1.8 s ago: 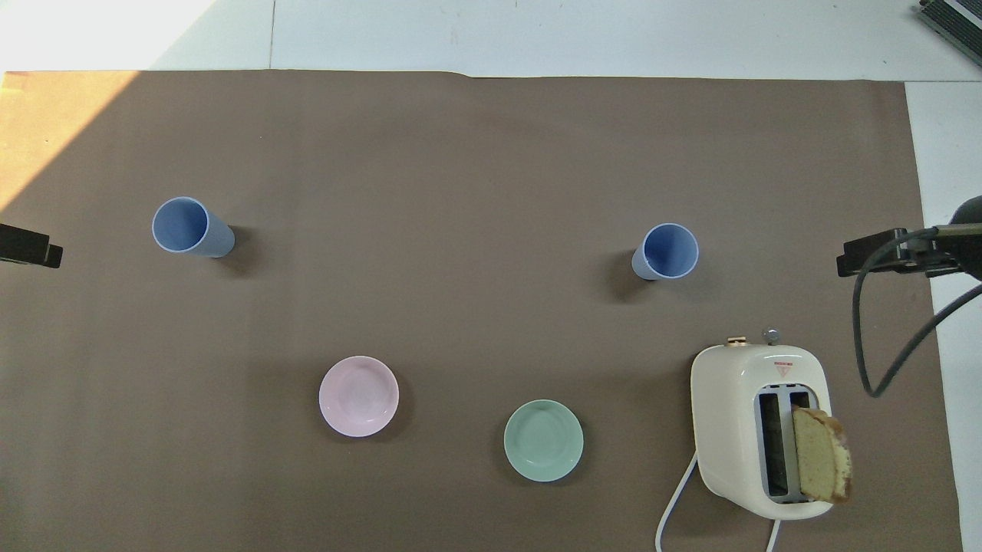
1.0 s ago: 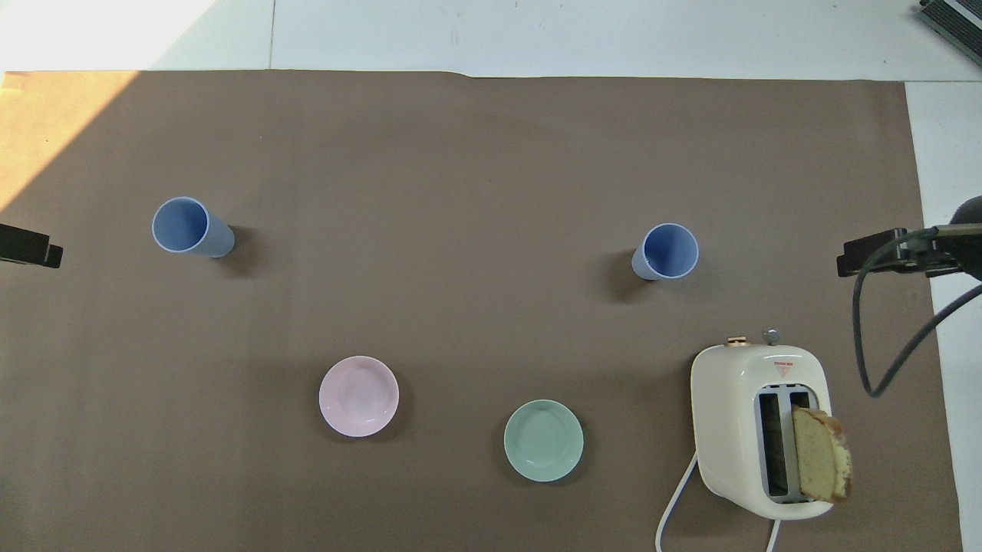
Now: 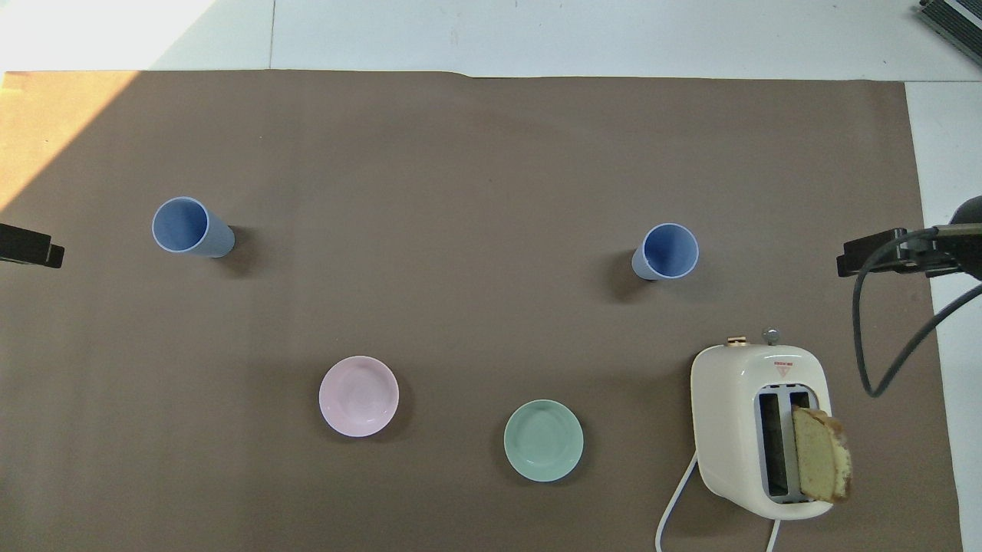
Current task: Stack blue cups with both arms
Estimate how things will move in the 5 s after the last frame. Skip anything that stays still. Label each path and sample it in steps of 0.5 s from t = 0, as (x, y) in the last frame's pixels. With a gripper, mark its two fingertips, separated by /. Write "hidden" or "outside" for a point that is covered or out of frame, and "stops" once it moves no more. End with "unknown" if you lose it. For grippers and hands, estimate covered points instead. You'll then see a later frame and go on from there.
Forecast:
left gripper: (63, 250)/(60, 265) (65, 250)/(62, 265) (66, 250)/(63, 265) (69, 250)/(66, 265) (78, 248)/(75, 263) (116, 239)/(114, 253) (164, 221)/(163, 235) (177, 205)/(176, 220) (170, 201)/(170, 215) (185, 212)/(184, 225) (181, 214)/(181, 226)

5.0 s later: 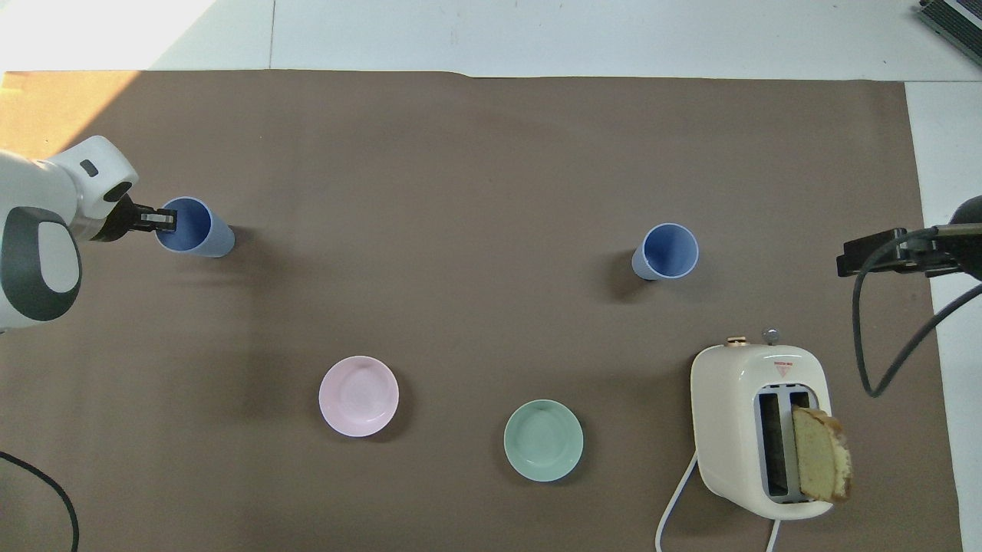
blue cup: (192, 228) (244, 220) (363, 251) (421, 274) (425, 282) stops
left gripper: (176, 215)/(176, 227) (228, 208)/(228, 218) (362, 240)/(362, 248) (427, 262)/(427, 271) (415, 249)/(415, 262) (291, 233)/(290, 250) (140, 231)/(137, 248) (77, 234)/(74, 251) (69, 230)/(66, 247) stops
right gripper: (838, 258)/(839, 274) (838, 258)/(839, 274) (838, 258)/(839, 274) (835, 257)/(836, 274) (832, 256)/(834, 273) (814, 252)/(817, 269) (751, 253)/(754, 271) (680, 255)/(683, 272) (676, 242)/(678, 258) stops

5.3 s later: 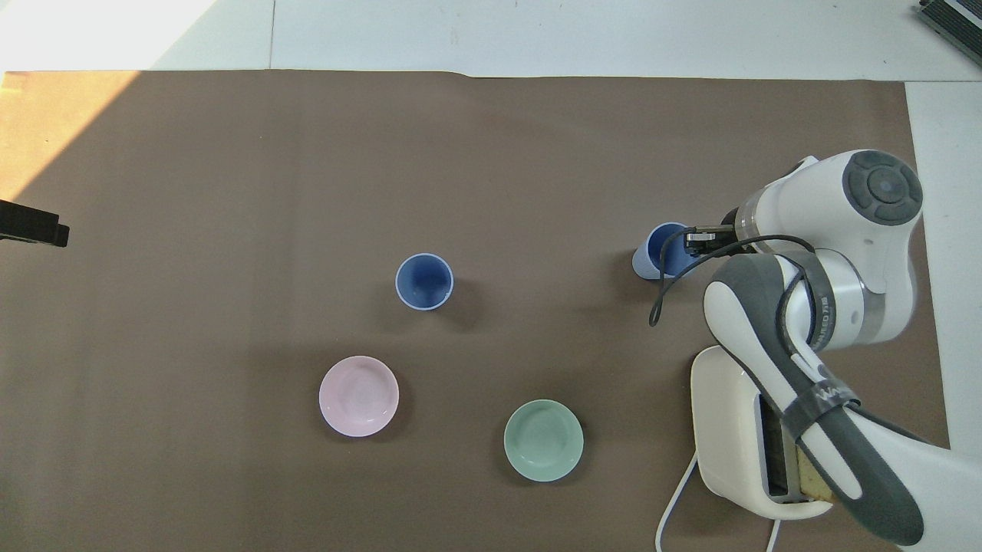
blue cup: (666, 253) (664, 251) (658, 238) (594, 223) (495, 253) (439, 251) (417, 270) (417, 273) (413, 281) (423, 281) (424, 281)
right gripper: (684, 239)/(686, 250) (673, 239)/(675, 248) (663, 226)/(664, 235) (595, 212)/(596, 221) (484, 249)/(484, 259) (425, 247)/(425, 257) (396, 265)/(396, 274) (397, 267)/(397, 276) (387, 273)/(387, 282) (402, 266)/(402, 281) (520, 251)/(525, 269)

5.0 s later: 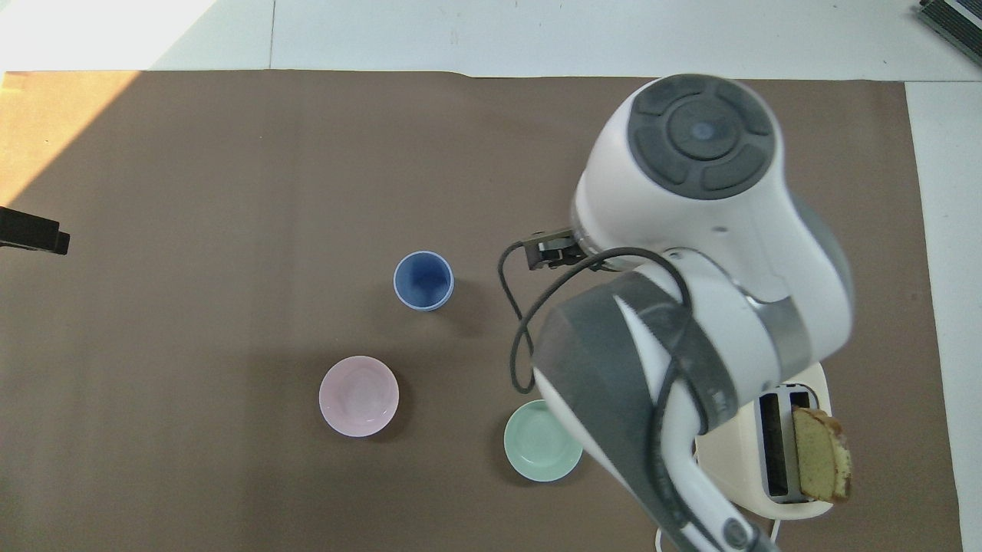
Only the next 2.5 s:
left gripper: (69, 236)/(66, 253) (72, 253)/(68, 270) stops
right gripper: (526, 250)/(531, 268) (695, 248)/(701, 266) (820, 236)/(824, 253) (852, 241)/(855, 259) (846, 240)/(849, 258) (833, 232)/(837, 249)

